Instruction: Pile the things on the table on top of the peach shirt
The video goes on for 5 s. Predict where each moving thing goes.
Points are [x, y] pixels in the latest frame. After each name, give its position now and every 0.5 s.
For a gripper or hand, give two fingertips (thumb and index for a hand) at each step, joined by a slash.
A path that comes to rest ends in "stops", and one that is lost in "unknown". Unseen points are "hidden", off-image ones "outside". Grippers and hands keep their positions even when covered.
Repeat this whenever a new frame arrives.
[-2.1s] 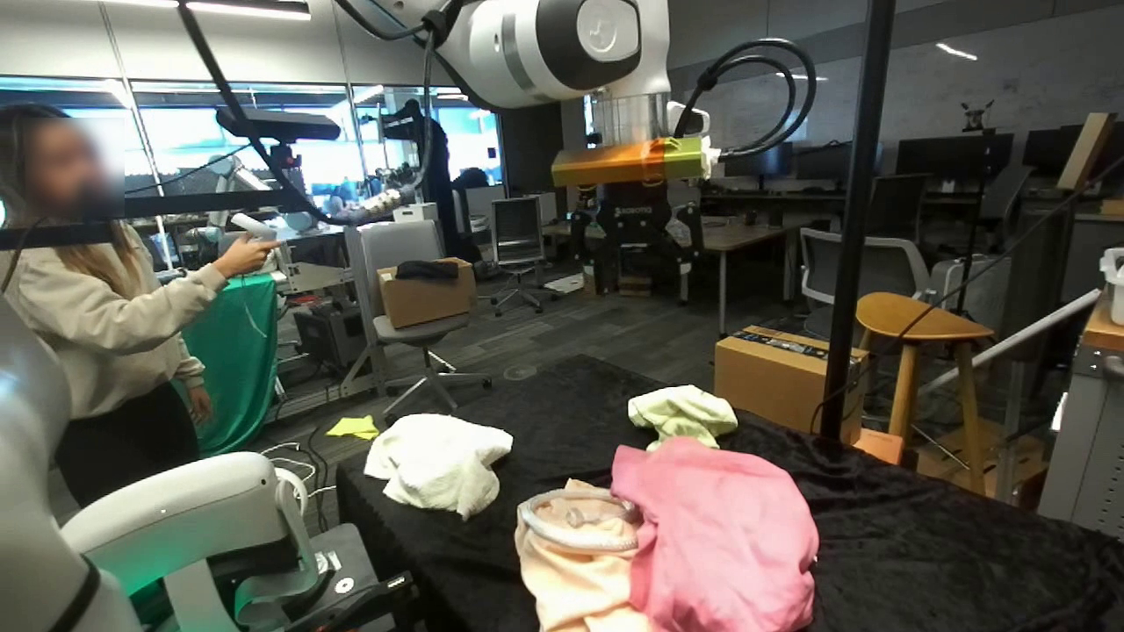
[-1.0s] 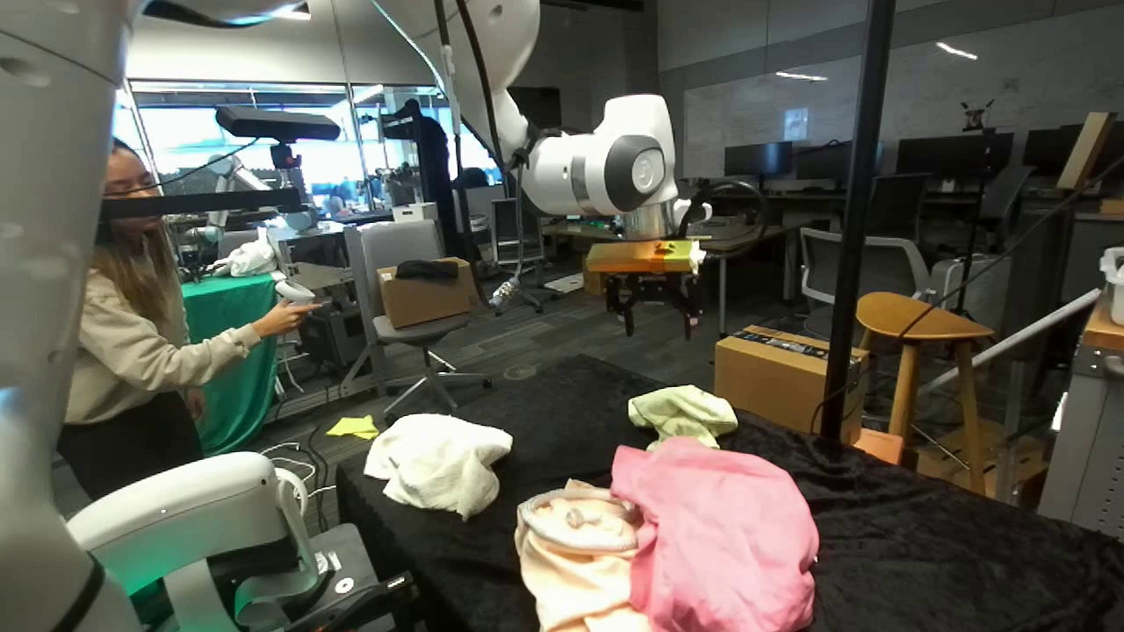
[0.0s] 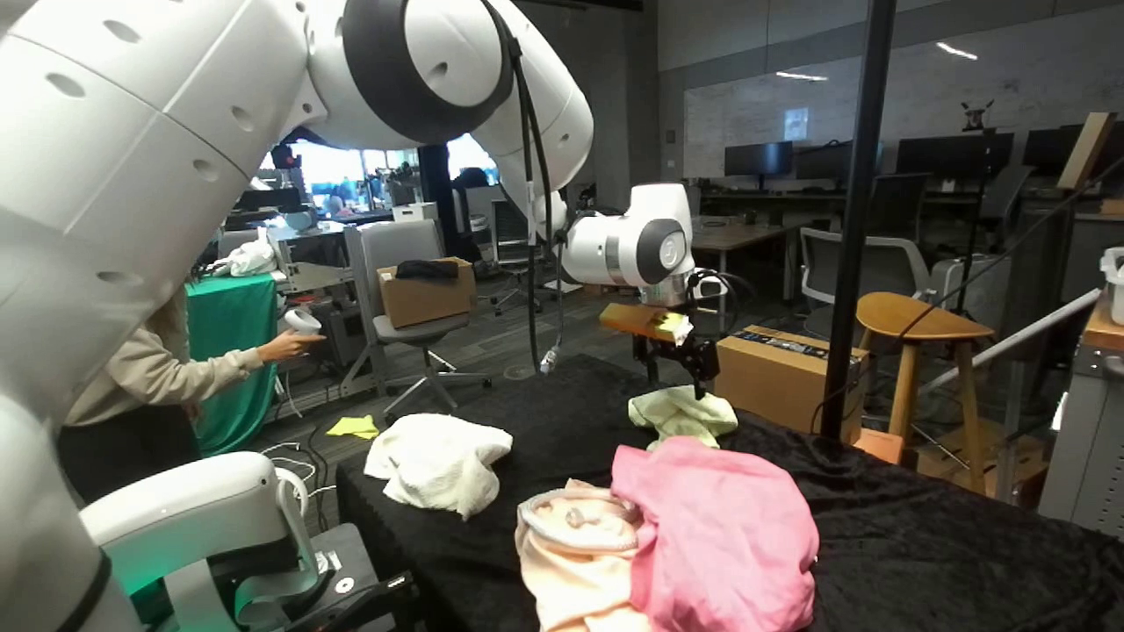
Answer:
light green cloth: [681, 416] [681, 417] [681, 418] [681, 418] [667, 402] [644, 379] [636, 382] [645, 430] [642, 478] [645, 492] [646, 493]
hand on the left: [304, 332]/[325, 337] [299, 336]/[319, 341] [295, 339]/[313, 344] [286, 325]/[304, 332] [250, 279]/[268, 286] [197, 261]/[217, 268] [163, 272]/[184, 279] [165, 306]/[186, 313] [171, 313]/[194, 319] [174, 292]/[199, 297] [180, 285]/[205, 290]
hand on the right: [190, 407]/[197, 420] [189, 408]/[196, 421] [188, 409]/[195, 421] [188, 409]/[196, 421] [197, 408]/[206, 421] [207, 408]/[216, 422] [211, 408]/[220, 422] [206, 407]/[217, 421] [207, 407]/[217, 421] [207, 408]/[218, 423] [198, 406]/[209, 420]
gripper: [701, 396]/[657, 383] [702, 417]/[660, 403] [703, 419]/[662, 405] [692, 421]/[675, 415] [672, 400]/[667, 399] [641, 356]/[634, 355] [640, 355]/[631, 354] [652, 412]/[643, 409] [642, 460]/[633, 456] [666, 469]/[623, 452] [691, 430]/[621, 414]

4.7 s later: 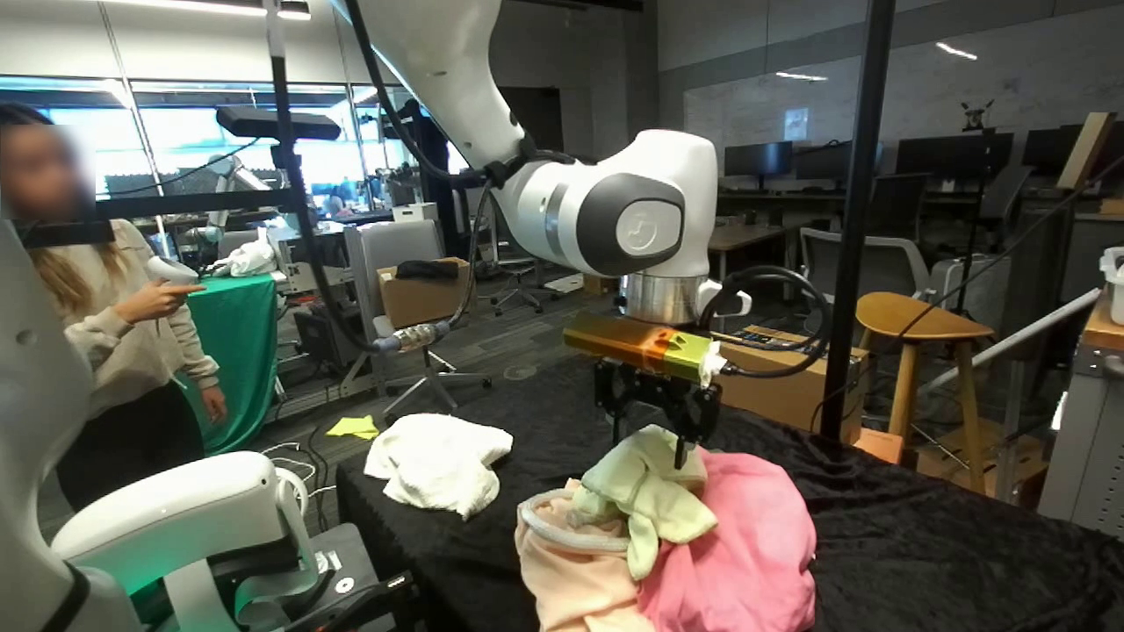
hand on the left: [176, 283]/[200, 288] [182, 286]/[208, 292] [189, 289]/[215, 295] [196, 292]/[222, 299] [201, 294]/[227, 301] [199, 296]/[226, 303] [200, 295]/[226, 302] [198, 297]/[221, 304] [194, 297]/[214, 305] [193, 293]/[211, 301] [167, 258]/[188, 263]
hand on the right: [207, 409]/[218, 423] [194, 404]/[205, 418] [181, 399]/[191, 413] [171, 394]/[181, 408] [172, 388]/[182, 402] [171, 383]/[181, 396] [173, 381]/[184, 394] [174, 381]/[184, 394] [174, 382]/[186, 395] [177, 384]/[188, 398] [180, 389]/[191, 403]
gripper: [678, 464]/[623, 444] [682, 410]/[614, 398] [609, 379]/[551, 374] [550, 411]/[497, 403] [515, 469]/[465, 452] [491, 462]/[448, 439] [476, 464]/[437, 438] [466, 465]/[428, 438] [462, 469]/[430, 445] [452, 466]/[440, 458] [458, 443]/[455, 442]

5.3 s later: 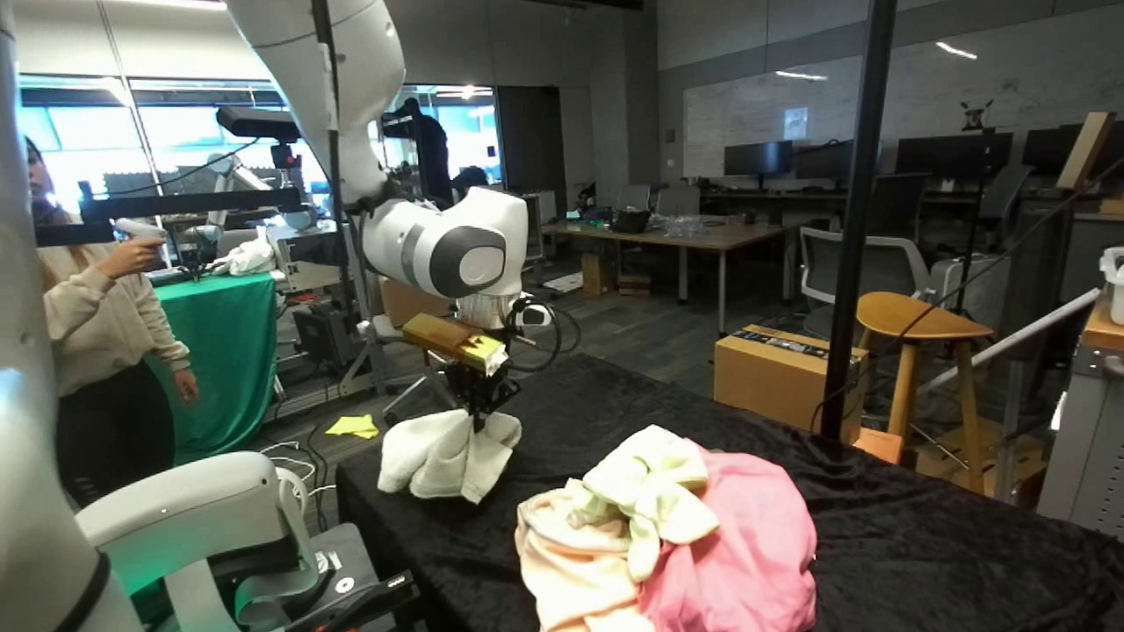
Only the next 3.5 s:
white towel: [448, 455] [512, 428] [585, 402] [647, 441] [662, 492] stops
hand on the left: [142, 241]/[163, 242] [119, 237]/[139, 244] [121, 242]/[140, 248] [110, 247]/[129, 257] [74, 237]/[95, 248] [32, 169]/[65, 179] outside outside
gripper: [478, 428]/[475, 427] [519, 388]/[516, 387] [580, 357]/[577, 355] [650, 366]/[639, 360] [634, 376]/[604, 360] [541, 377]/[500, 356] [462, 326]/[415, 308] [420, 243]/[371, 236]

